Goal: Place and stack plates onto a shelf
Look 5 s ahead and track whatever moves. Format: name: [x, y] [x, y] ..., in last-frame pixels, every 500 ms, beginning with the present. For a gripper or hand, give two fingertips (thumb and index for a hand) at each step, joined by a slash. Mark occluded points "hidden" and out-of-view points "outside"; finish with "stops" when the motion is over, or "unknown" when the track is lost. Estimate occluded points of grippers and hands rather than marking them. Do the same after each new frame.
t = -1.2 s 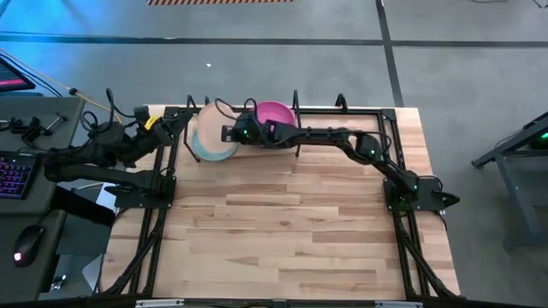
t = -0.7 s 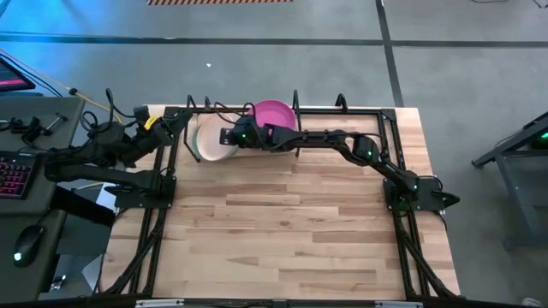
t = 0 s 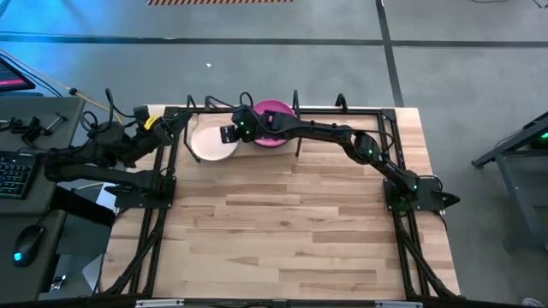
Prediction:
robot's left gripper: [192, 112]/[192, 112] [192, 112]/[193, 113] [197, 115]/[198, 117] [210, 123]/[211, 126] [223, 142]/[223, 142] [216, 149]/[216, 149] [215, 153]/[215, 153] stops
robot's right gripper: [227, 135]/[236, 135] [245, 145]/[251, 138] [273, 172]/[277, 162] [296, 172]/[298, 164] [312, 171]/[312, 161] [311, 166]/[311, 159] [328, 160]/[327, 153] [361, 176]/[356, 165] [363, 187]/[361, 184] [366, 185]/[366, 185] [356, 183]/[356, 183]

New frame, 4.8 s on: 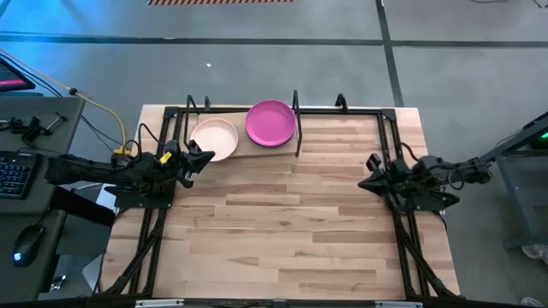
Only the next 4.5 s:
human hand: outside outside outside outside outside outside outside outside [0, 258]/[6, 248] [3, 253]/[20, 234]
robot's left gripper: [216, 153]/[216, 153] [216, 153]/[216, 153] [216, 153]/[216, 153] [216, 153]/[216, 153] [220, 160]/[220, 160] [215, 163]/[215, 163] stops
robot's right gripper: [359, 186]/[359, 186] [353, 184]/[353, 184] [349, 187]/[349, 187] [345, 188]/[345, 188] stops

